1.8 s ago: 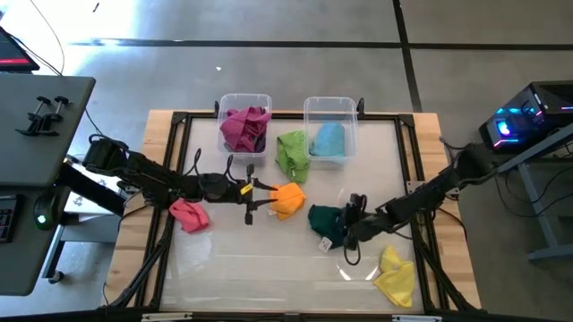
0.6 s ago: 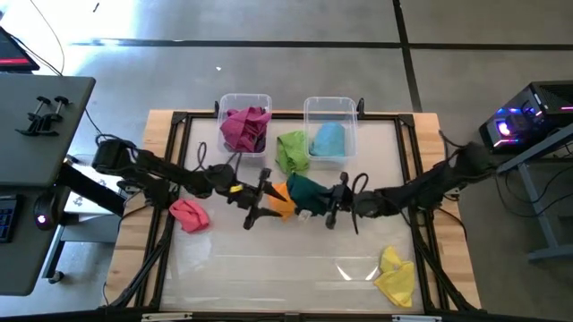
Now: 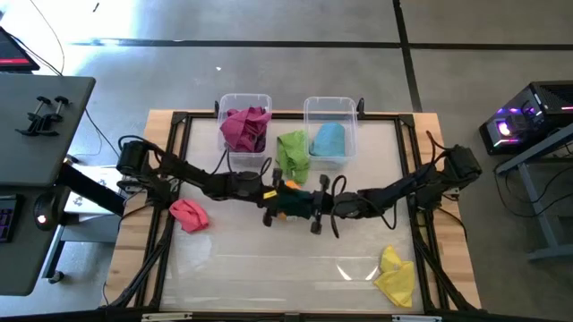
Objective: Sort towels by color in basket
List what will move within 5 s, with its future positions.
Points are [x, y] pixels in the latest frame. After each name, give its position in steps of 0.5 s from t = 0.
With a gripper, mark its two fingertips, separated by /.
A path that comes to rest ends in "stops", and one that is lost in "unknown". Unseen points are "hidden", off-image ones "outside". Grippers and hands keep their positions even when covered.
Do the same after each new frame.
dark green towel: [295, 202] [293, 201] [281, 182] [252, 138] [244, 119] [246, 126] [245, 132] stops
robot's left gripper: [299, 193]/[296, 207] [295, 203]/[295, 204] [278, 189]/[278, 190] [233, 135]/[234, 136] [234, 117]/[236, 119] [230, 114]/[240, 121] [231, 113]/[239, 121] [253, 119]/[254, 121] [257, 111]/[261, 116] [256, 149]/[259, 155] [247, 143]/[251, 150]
robot's right gripper: [295, 202]/[295, 201] [294, 205]/[295, 202] [302, 205]/[304, 195] stops

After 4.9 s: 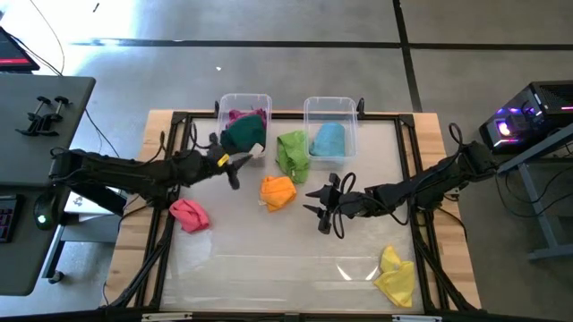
robot's left gripper: [248, 147]/[252, 154] [241, 131]/[246, 137] [253, 128]/[256, 133] [263, 131]/[264, 135] [265, 167]/[264, 171] [252, 187]/[251, 191] [247, 157]/[248, 161] [246, 142]/[247, 146] [240, 117]/[242, 120] [254, 151]/[254, 155] [252, 194]/[252, 197]
robot's right gripper: [303, 205]/[306, 195] [303, 204]/[305, 195] [303, 204]/[305, 195] [303, 205]/[306, 195] [303, 220]/[303, 210] [309, 200]/[310, 191] [314, 185]/[315, 177] [321, 170]/[324, 161] [322, 163]/[325, 154] [320, 174]/[322, 165] [308, 208]/[309, 194]

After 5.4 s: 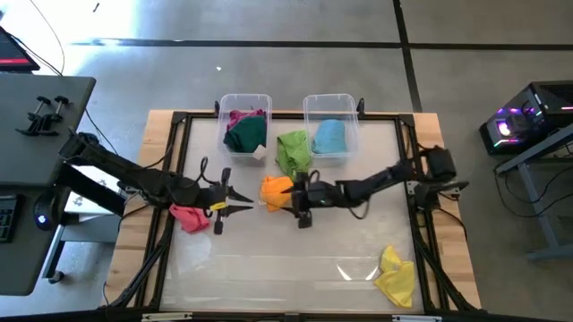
orange towel: [278, 192] [278, 189] [293, 199] [326, 122] [333, 124] [329, 132] stops
yellow towel: [395, 277] [395, 277] [395, 277] [395, 277] [395, 277] [395, 277] [395, 277] [395, 277] [381, 271] [363, 262] [346, 254]
robot's left gripper: [254, 202]/[253, 206] [254, 216]/[254, 220] [242, 235]/[242, 240] [232, 209]/[233, 213] [231, 190]/[233, 193] [236, 202]/[238, 205] [237, 217]/[239, 221] [241, 221]/[242, 225] stops
robot's right gripper: [282, 207]/[281, 194] [280, 200]/[280, 193] [293, 202]/[293, 202] [340, 105]/[340, 105] [329, 121]/[330, 121] [334, 115]/[341, 107] [345, 183]/[346, 173] [393, 258]/[395, 248] [390, 273]/[391, 262] [385, 269]/[385, 267] [343, 244]/[343, 242]

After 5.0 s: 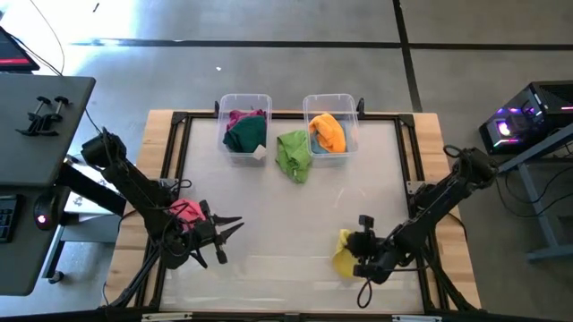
yellow towel: [346, 254] [321, 221] [314, 190] [320, 160] [326, 130] stops
robot's right gripper: [343, 244]/[343, 242] [317, 227]/[317, 225] [332, 141]/[333, 139] [337, 116]/[338, 115] [333, 123]/[339, 116] [330, 134]/[334, 124] [322, 189]/[321, 180] [318, 210]/[316, 198] [307, 225]/[304, 210] [288, 201]/[293, 189] [289, 174]/[294, 166]

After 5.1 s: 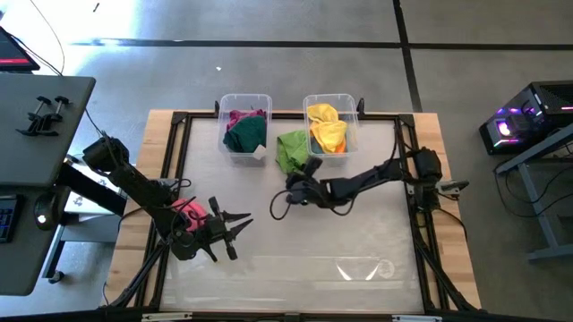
light green towel: [293, 155] [293, 154] [293, 154] [294, 154] [295, 154] [295, 154] [295, 155] [295, 155] [295, 155] [294, 157] [294, 171]
robot's right gripper: [288, 173]/[293, 165] [291, 165]/[294, 160] [290, 174]/[290, 174] [293, 177]/[293, 170] [294, 177]/[294, 171] [290, 190]/[290, 190] [297, 203]/[297, 203] [290, 201]/[293, 191] [292, 190]/[298, 182] [295, 180]/[300, 174] [294, 202]/[294, 201]

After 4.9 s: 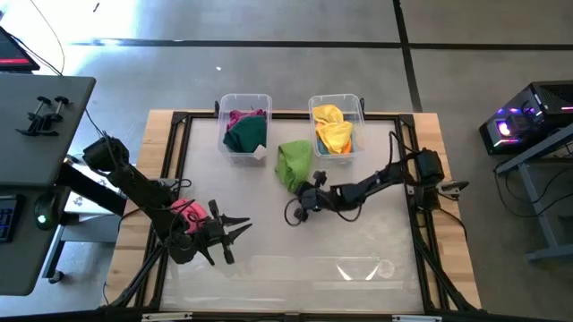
light green towel: [294, 165] [295, 192] [297, 200] [297, 200] [296, 199] [305, 206] [324, 201] [345, 141] [338, 121] [336, 126] [334, 132]
robot's right gripper: [294, 193]/[295, 192] [303, 210]/[304, 209] [302, 207]/[303, 205] [295, 211]/[299, 198] [296, 213]/[298, 205] [300, 214]/[300, 212] [314, 200]/[315, 198] [335, 137]/[336, 135] [331, 114]/[332, 112] [330, 119]/[335, 112] [329, 125]/[334, 118]

